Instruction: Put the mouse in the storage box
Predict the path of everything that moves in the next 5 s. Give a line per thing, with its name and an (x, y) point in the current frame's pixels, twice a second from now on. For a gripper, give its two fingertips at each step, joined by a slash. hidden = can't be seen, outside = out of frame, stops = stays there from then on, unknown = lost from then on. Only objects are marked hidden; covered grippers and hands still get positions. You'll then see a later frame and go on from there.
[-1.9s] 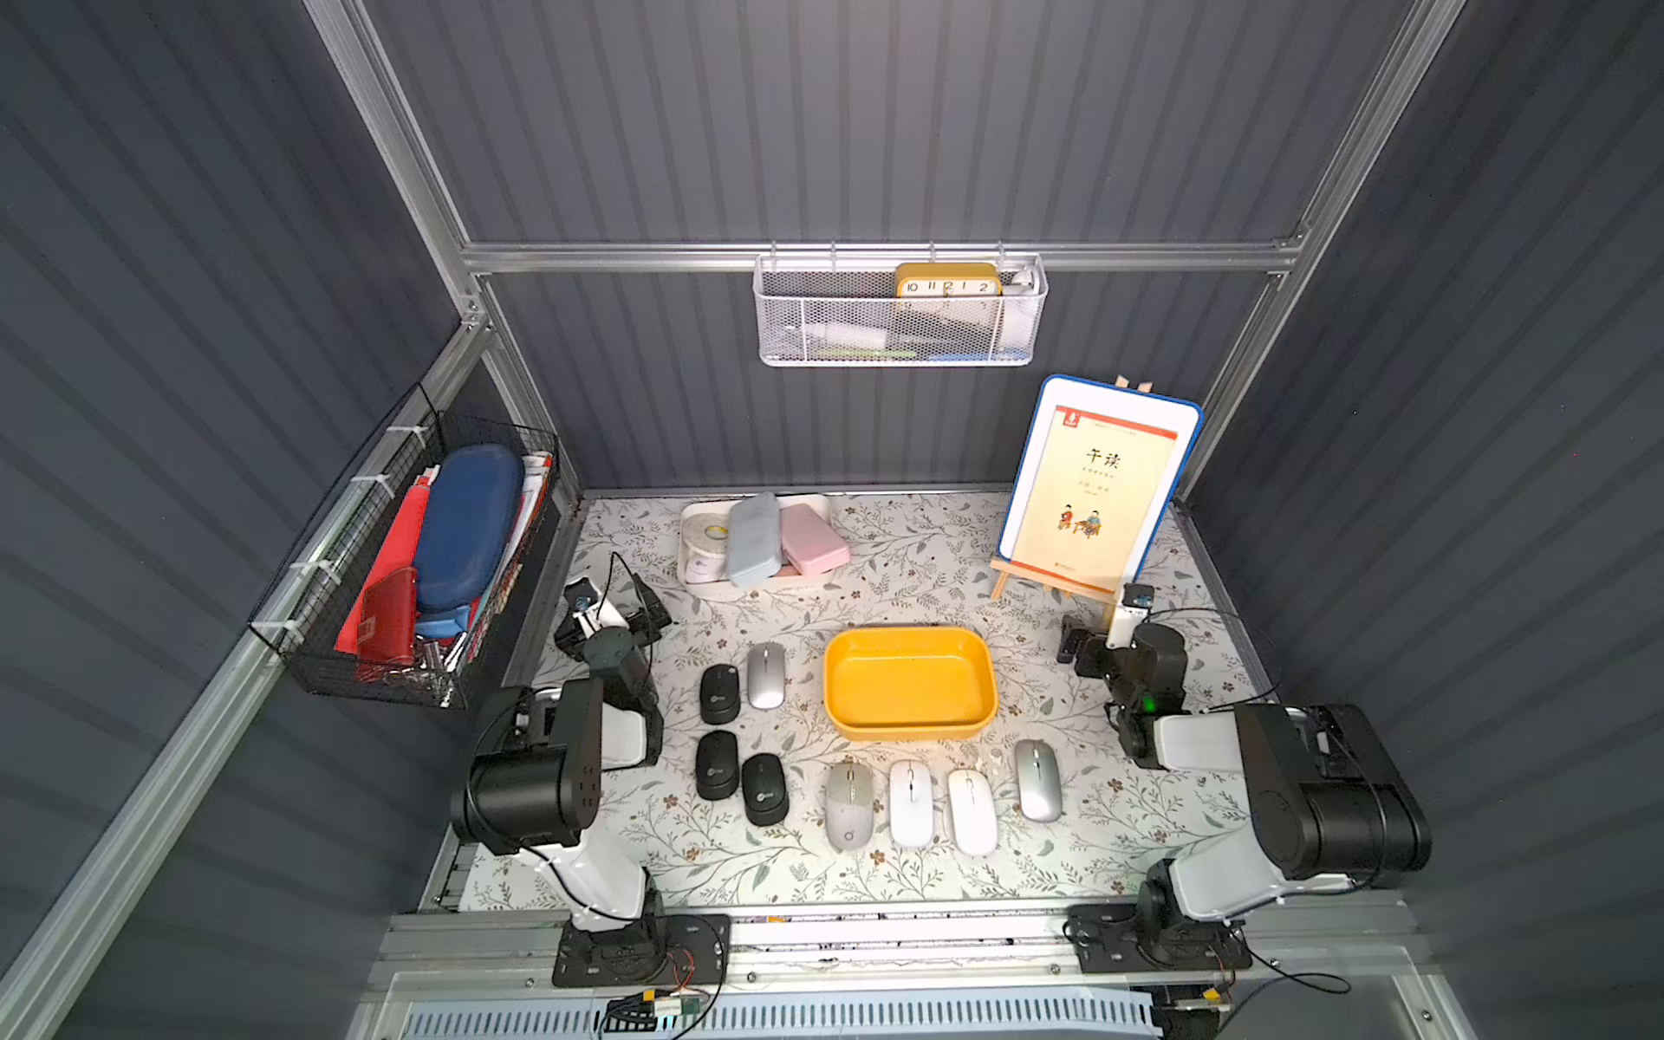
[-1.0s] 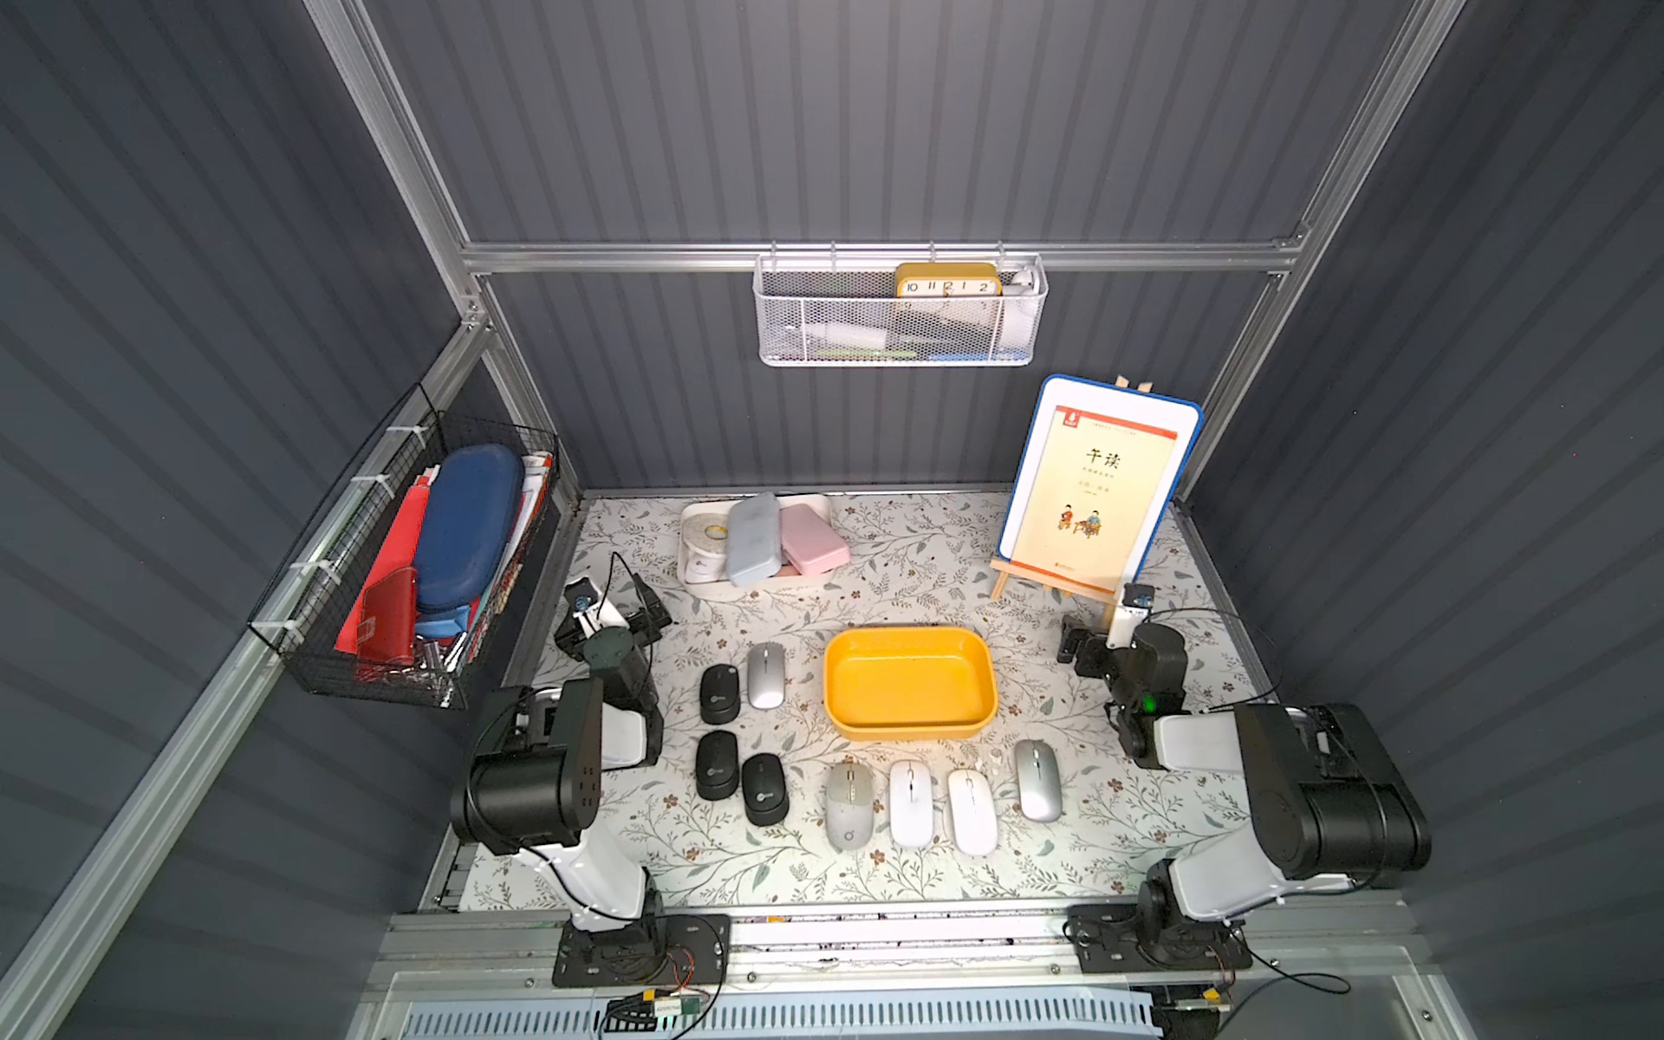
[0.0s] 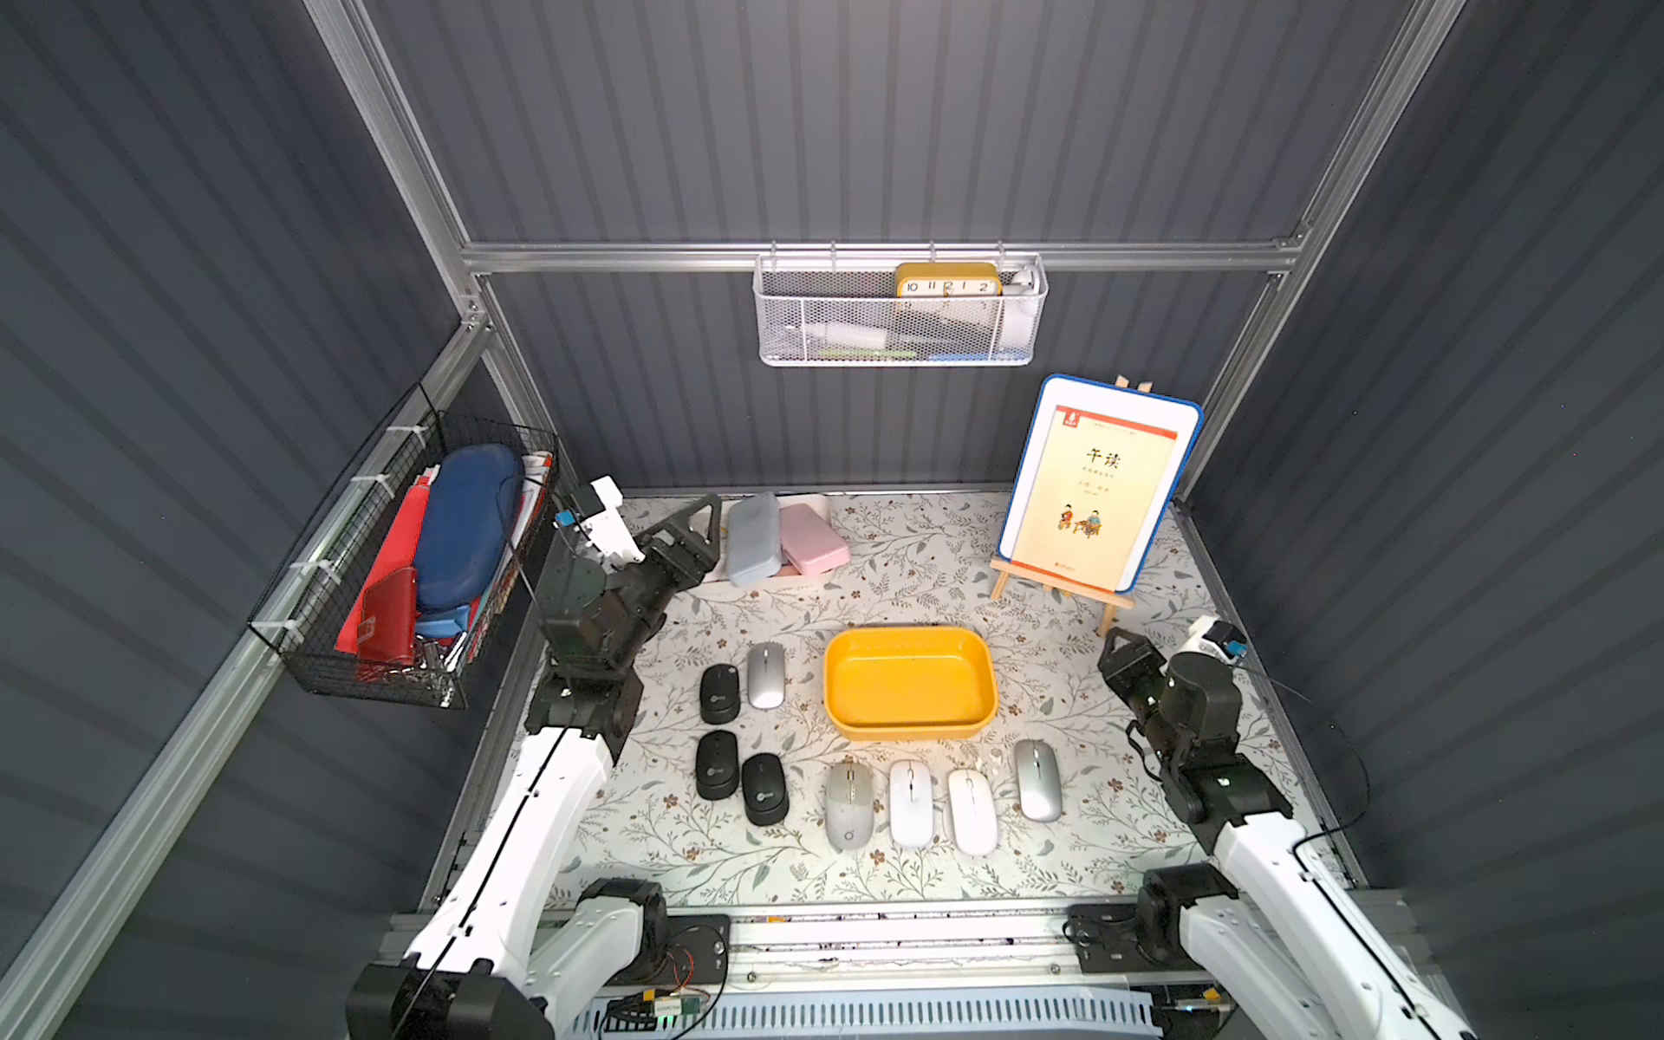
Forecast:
silver mouse: (1037, 777) (1037, 777) (1037, 777) (1037, 777) (1037, 777) (1037, 779) (1040, 776) (1016, 729) (933, 672) (881, 665) (871, 678)
robot's left gripper: (684, 516)/(715, 501) (728, 540)/(728, 540) (855, 665)/(890, 652) (887, 691)/(926, 681) (901, 685)/(941, 679) (901, 686)/(943, 680) (901, 685)/(942, 679) (873, 673)/(926, 660) (795, 667)/(845, 645) (762, 684)/(809, 658) (770, 679)/(816, 656)
robot's right gripper: (1113, 631)/(1134, 652) (1053, 627)/(1075, 635) (1037, 723)/(1070, 730) (1017, 768)/(1060, 774) (1017, 773)/(1070, 779) (1013, 786)/(1061, 791) (1018, 784)/(1058, 789) (1009, 735)/(1051, 740) (900, 664)/(937, 661) (854, 671)/(891, 667) (849, 684)/(886, 683)

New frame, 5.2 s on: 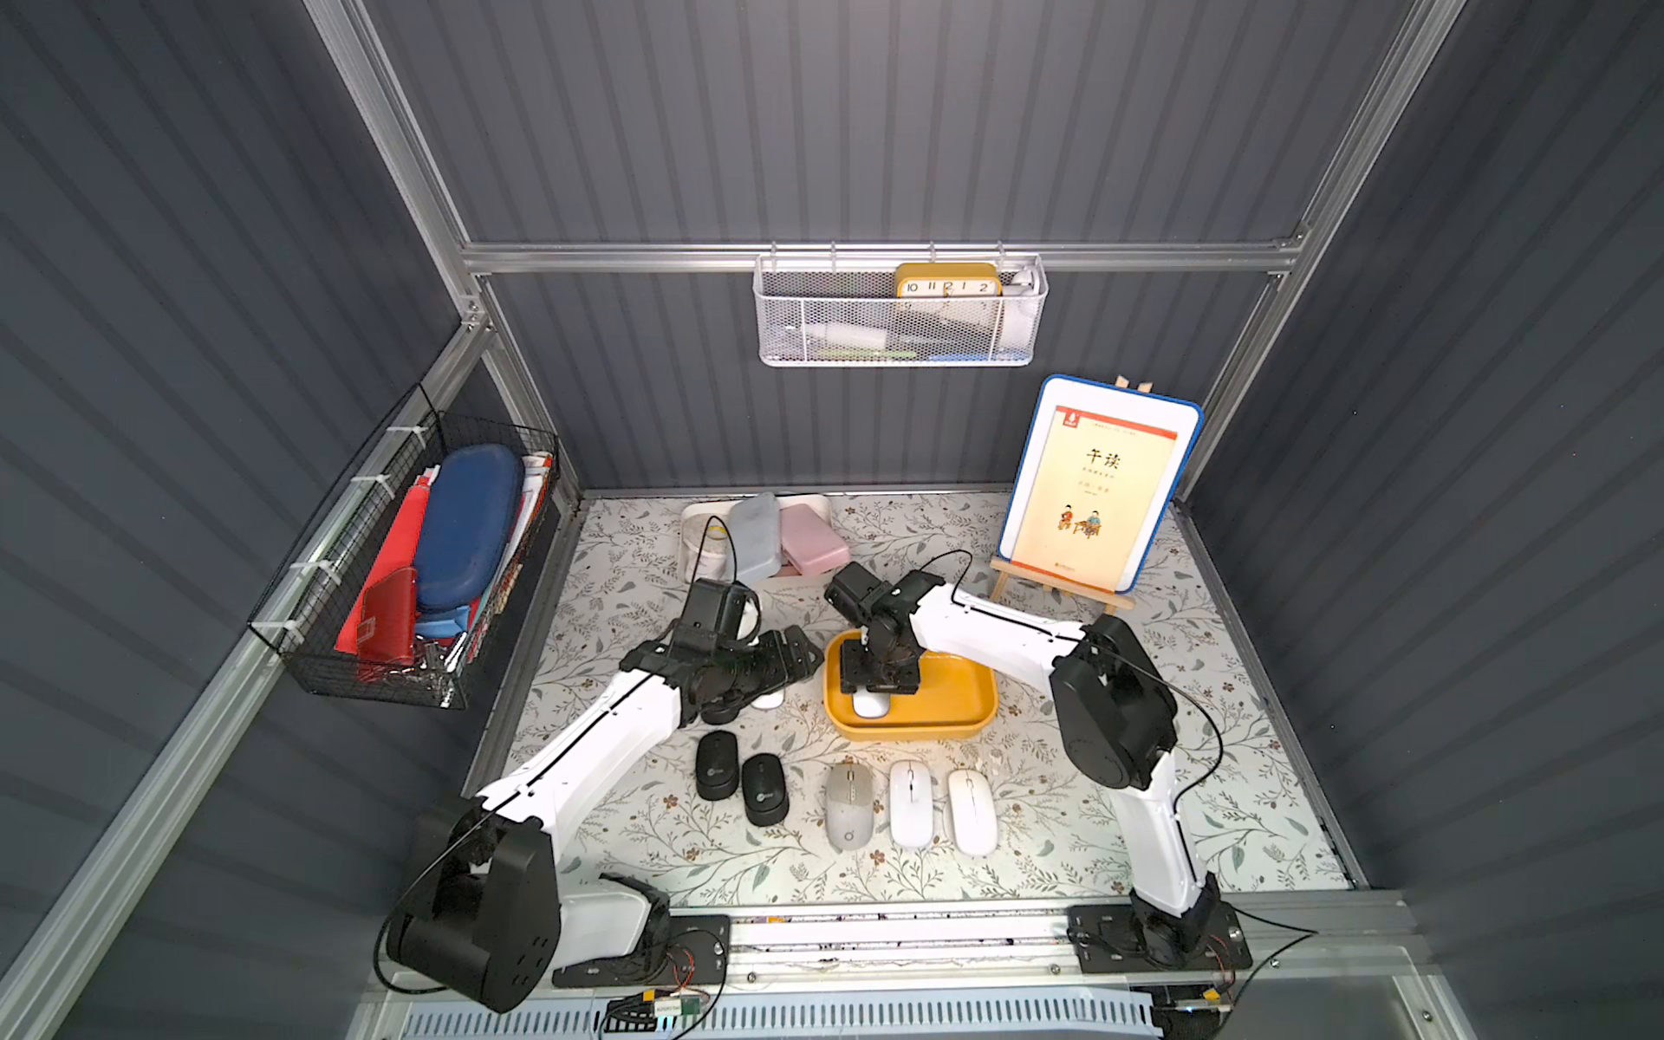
robot's left gripper: (773, 680)/(819, 658) (779, 699)/(824, 677) (785, 689)/(828, 666) (785, 688)/(829, 665) (787, 680)/(829, 657) (843, 695)/(884, 681) (813, 690)/(851, 666) (792, 744)/(826, 715) (797, 730)/(831, 701) (788, 759)/(820, 728) (789, 761)/(822, 728)
robot's right gripper: (849, 690)/(885, 689) (844, 690)/(880, 689) (842, 692)/(879, 692) (838, 689)/(882, 689) (850, 665)/(895, 665) (944, 749)/(993, 746) (894, 800)/(944, 793) (882, 802)/(934, 801) (886, 808)/(938, 806) stops

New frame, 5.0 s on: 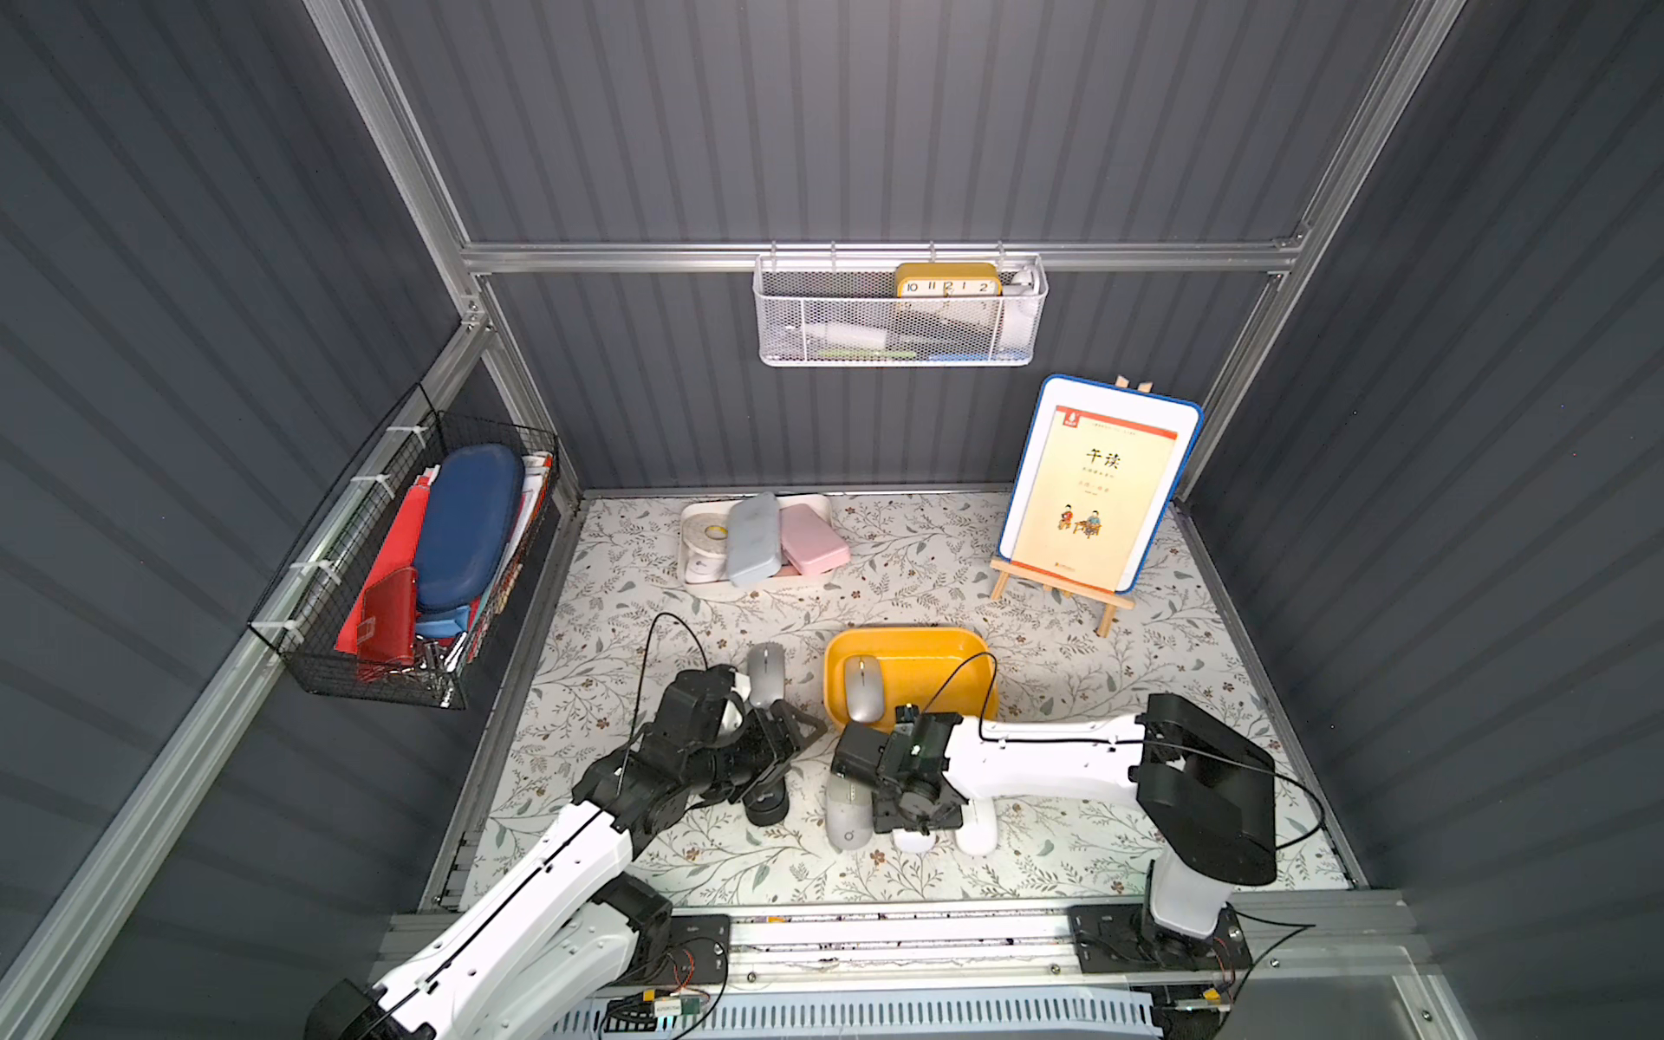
white mouse: (913, 809) (905, 777) (925, 682) (917, 690) (912, 690) (907, 689) stops
robot's left gripper: (789, 761)/(822, 728) (794, 728)/(831, 698) (820, 652)/(863, 634) (819, 639)/(865, 624) (814, 642)/(861, 626) (815, 642)/(862, 627) (815, 639)/(863, 624) (805, 637)/(853, 620) (689, 640)/(734, 599) (650, 664)/(694, 614) (658, 667)/(701, 619)
robot's right gripper: (889, 813)/(932, 809) (876, 771)/(920, 762) (903, 678)/(943, 672) (891, 693)/(929, 687) (888, 696)/(926, 690) (880, 694)/(924, 688) (875, 696)/(918, 690) (880, 677)/(925, 674) (802, 636)/(849, 626) (752, 657)/(798, 644) (743, 677)/(788, 663)

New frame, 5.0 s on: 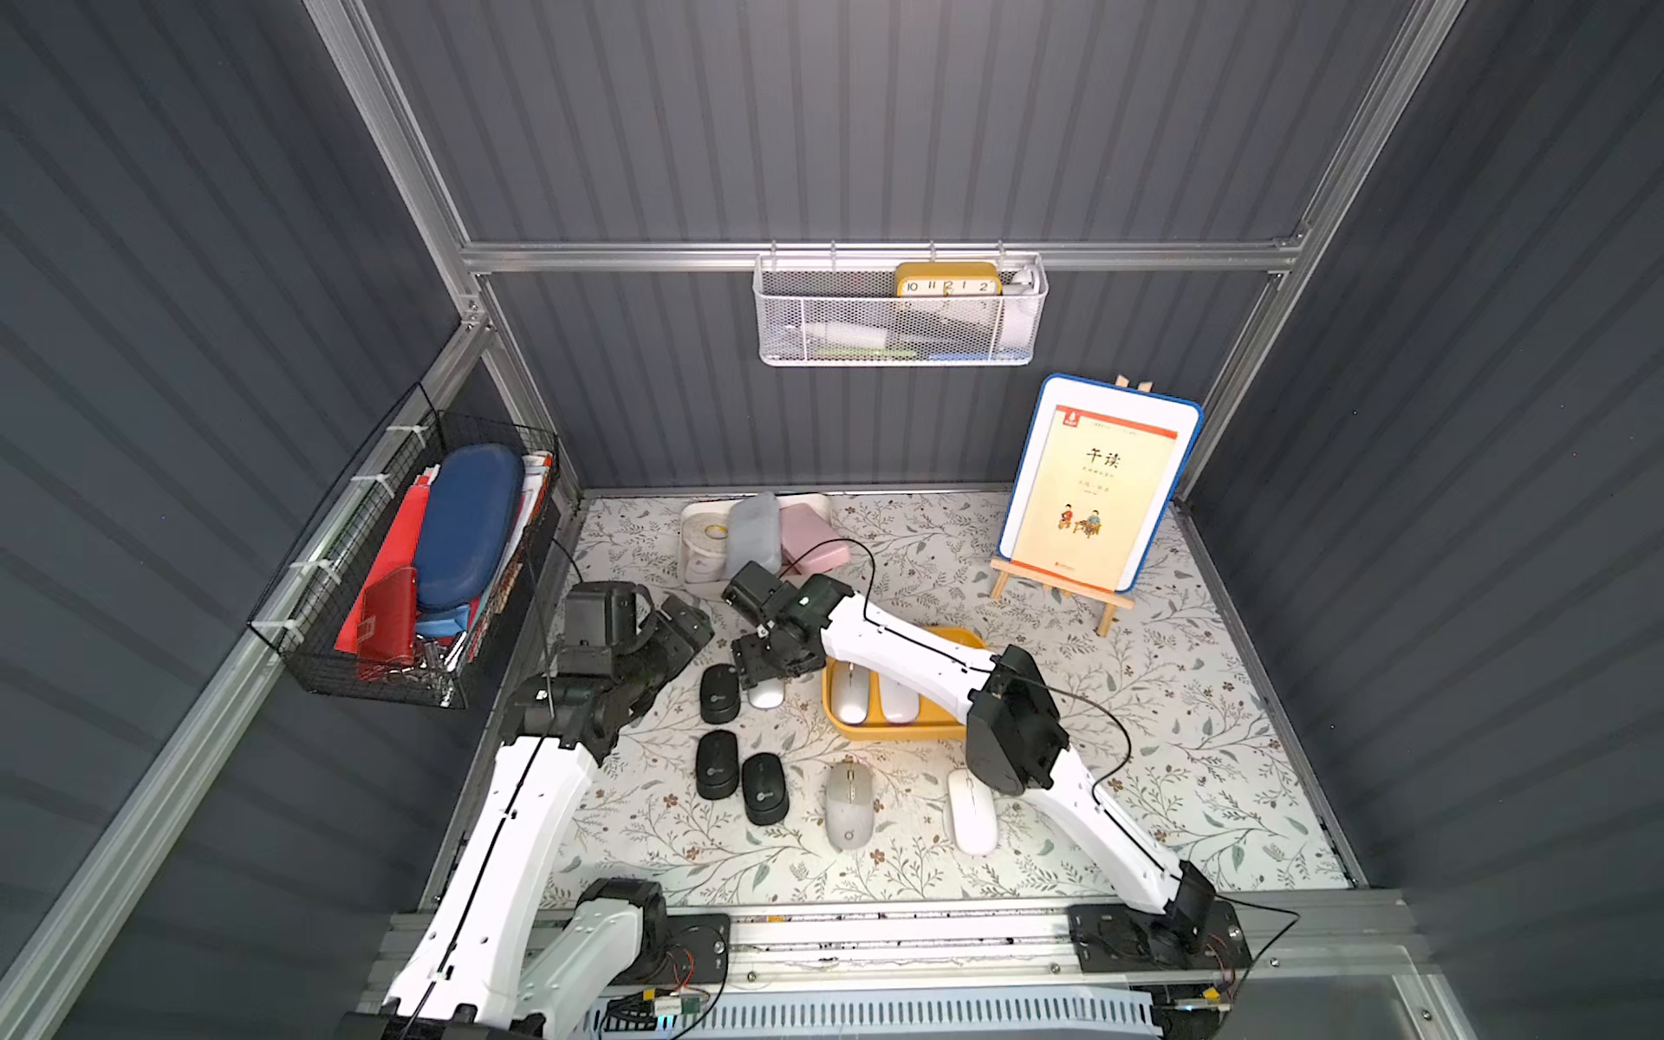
silver mouse: (764, 676) (764, 676) (764, 676) (764, 676) (767, 677) (777, 679) (777, 672) (772, 637) (907, 624) (942, 657) (949, 681)
robot's left gripper: (658, 667)/(701, 619) (675, 643)/(710, 609) (735, 659)/(778, 643) (743, 664)/(788, 653) (744, 670)/(790, 661) (761, 682)/(803, 677) (761, 681)/(796, 676) (751, 637)/(788, 630) (888, 617)/(926, 614) (938, 651)/(974, 647) (932, 685)/(967, 681)
robot's right gripper: (743, 677)/(788, 663) (809, 604)/(857, 597) (921, 656)/(969, 656) (892, 693)/(931, 687) (891, 695)/(929, 688) (893, 698)/(932, 690) (910, 698)/(949, 691) (934, 692)/(977, 692) (988, 688)/(1027, 702) (997, 697)/(1035, 712) (1002, 703)/(1039, 717)

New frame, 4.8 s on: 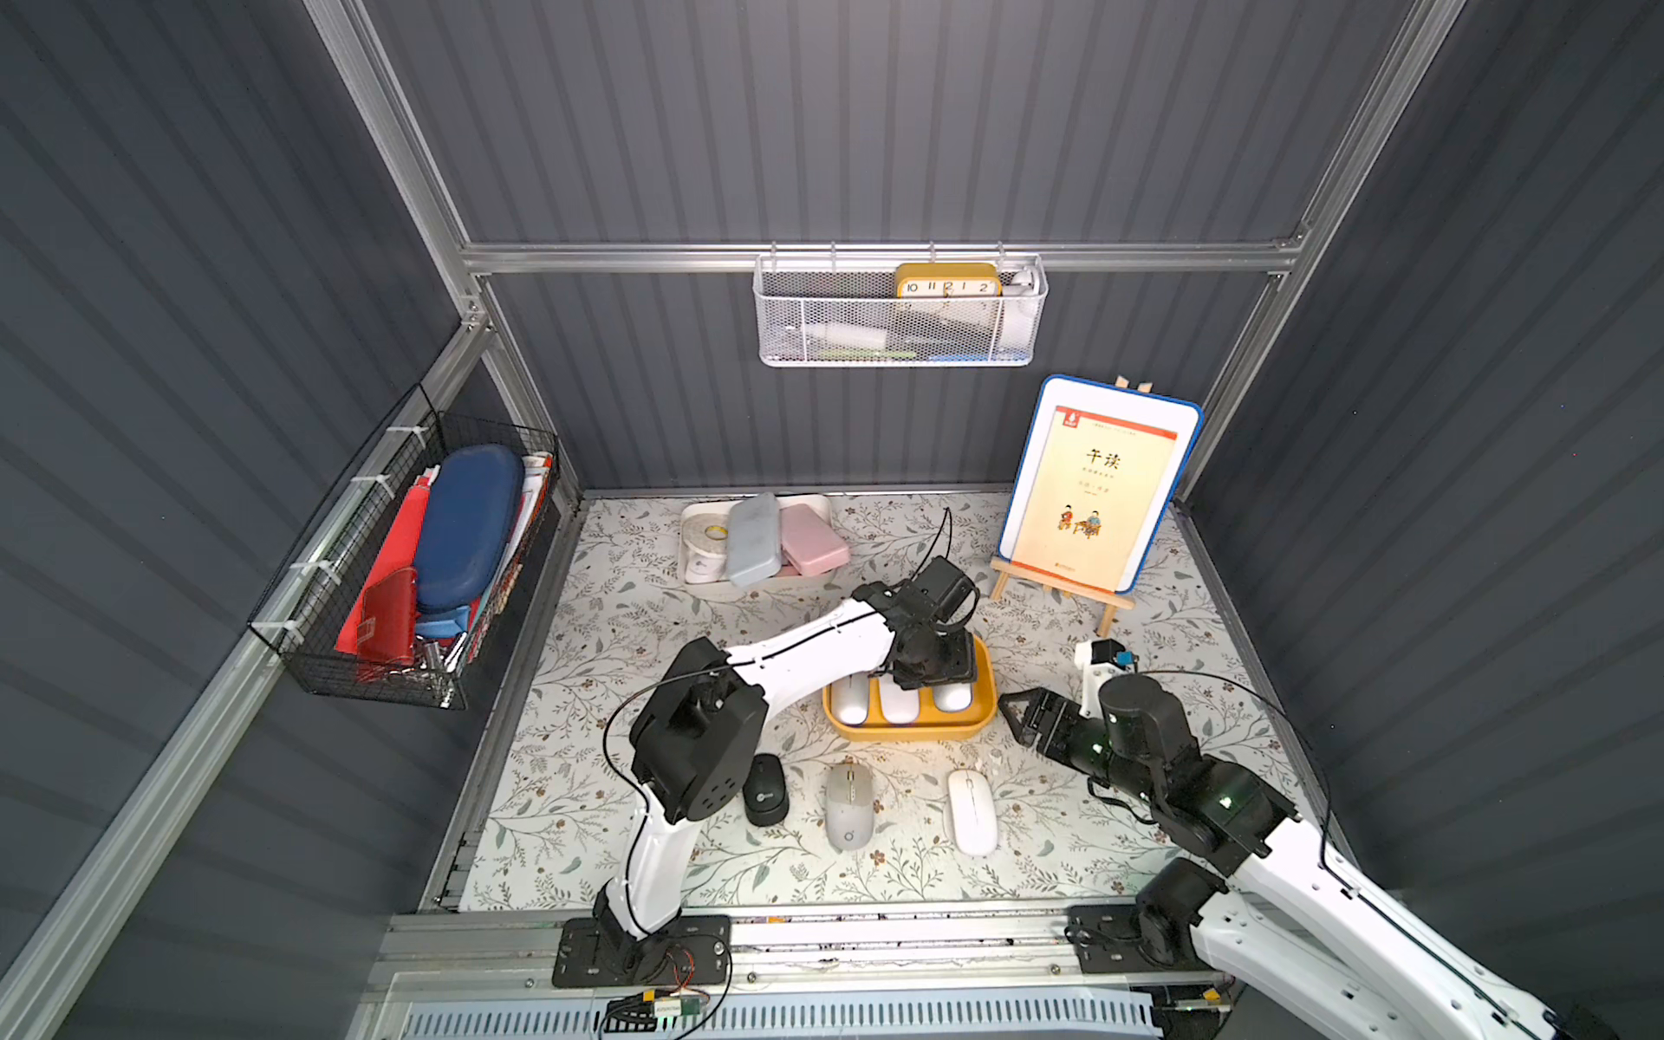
white mouse: (972, 811) (972, 811) (972, 811) (972, 811) (972, 811) (972, 811) (972, 811) (974, 811) (978, 811) (977, 768) (966, 701)
robot's left gripper: (937, 676)/(974, 672) (927, 690)/(962, 687) (918, 685)/(960, 682) (919, 674)/(963, 671) (866, 657)/(917, 646) (778, 737)/(825, 715) (814, 721)/(862, 700) (845, 691)/(894, 674) (849, 688)/(898, 672) (850, 699)/(898, 684) (868, 648)/(917, 635)
robot's right gripper: (1001, 700)/(1038, 714) (1002, 707)/(1039, 721) (999, 710)/(1037, 722) (997, 711)/(1035, 723) (970, 729)/(1010, 734) (880, 781)/(928, 772) (966, 788)/(1025, 788) (950, 809)/(1005, 810) (956, 820)/(998, 820) (957, 811)/(999, 809) (952, 680)/(993, 678)

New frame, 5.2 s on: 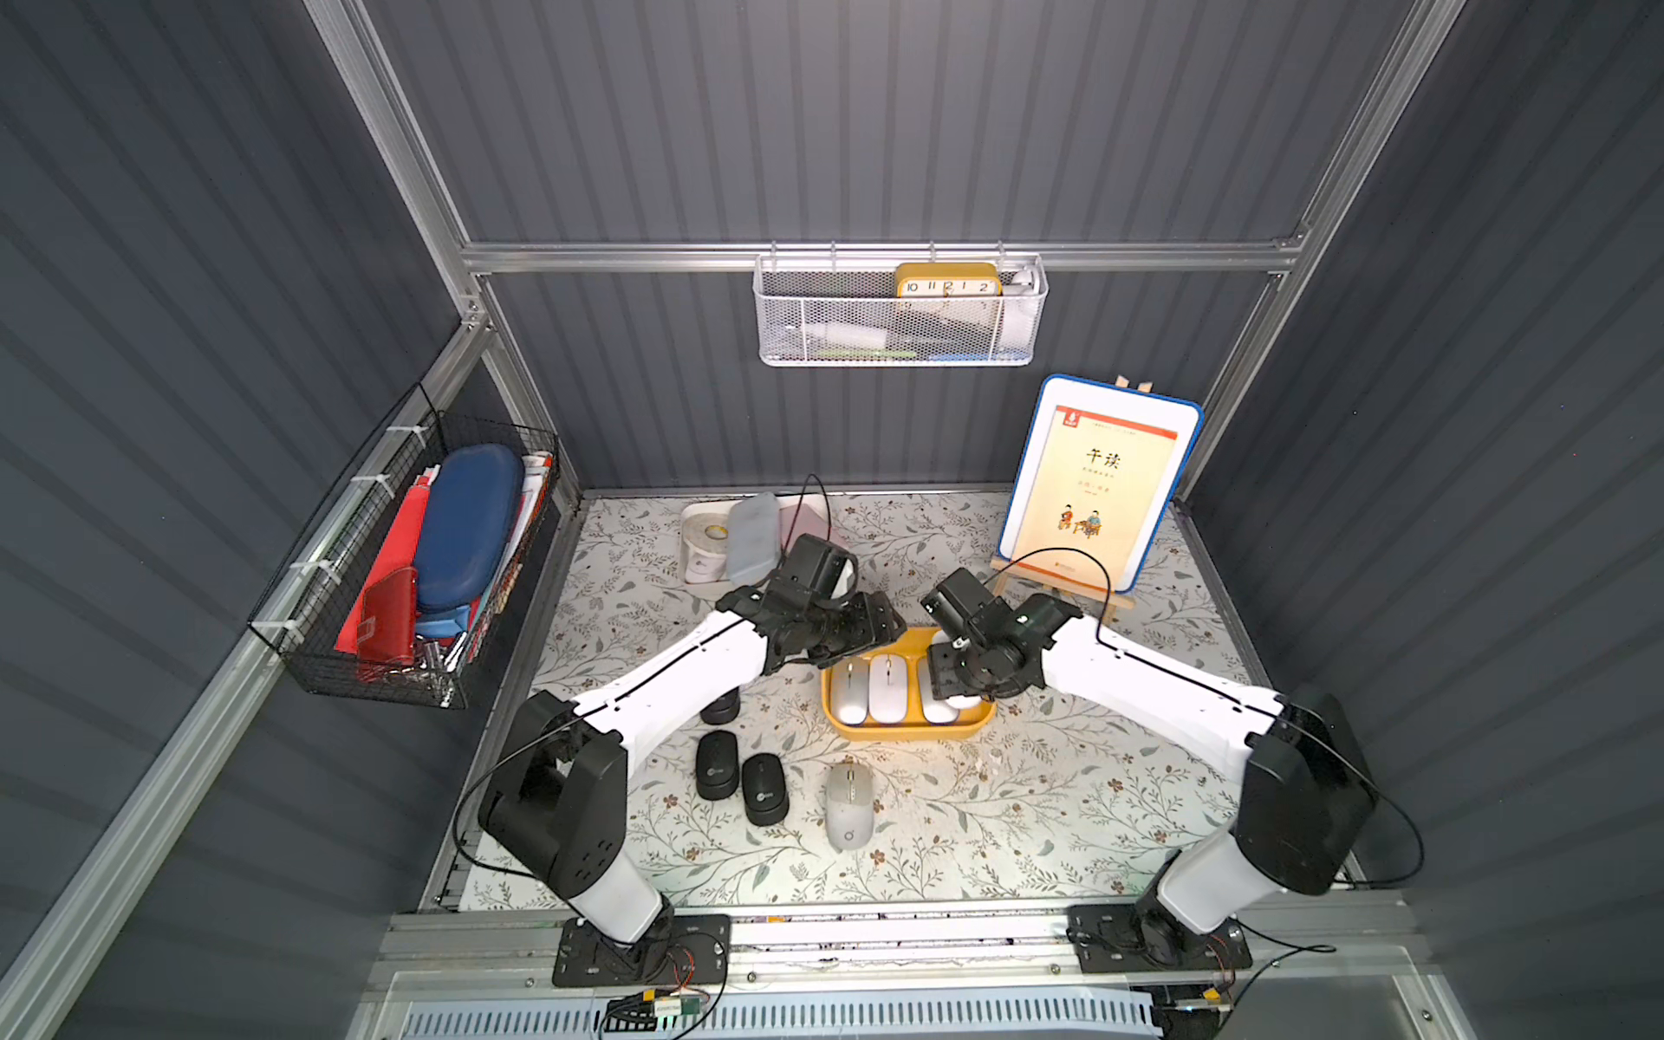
light grey mouse: (848, 803) (848, 803) (848, 803) (848, 803) (848, 803) (848, 803) (849, 805) (852, 808) (891, 749) (934, 669) (926, 673)
robot's left gripper: (860, 643)/(902, 627) (853, 647)/(893, 631) (852, 644)/(893, 628) (853, 638)/(893, 622) (799, 632)/(841, 611) (775, 777)/(812, 751) (751, 776)/(787, 745) (753, 778)/(788, 747) (761, 777)/(797, 750) (799, 738)/(842, 726) (808, 685)/(847, 668)
robot's right gripper: (937, 678)/(977, 672) (934, 679)/(971, 675) (934, 679)/(971, 675) (939, 665)/(982, 661) (875, 722)/(922, 710) (834, 794)/(887, 786) (818, 807)/(872, 800) (831, 815)/(876, 808) (880, 744)/(929, 739) (904, 665)/(947, 661) (899, 673)/(940, 668)

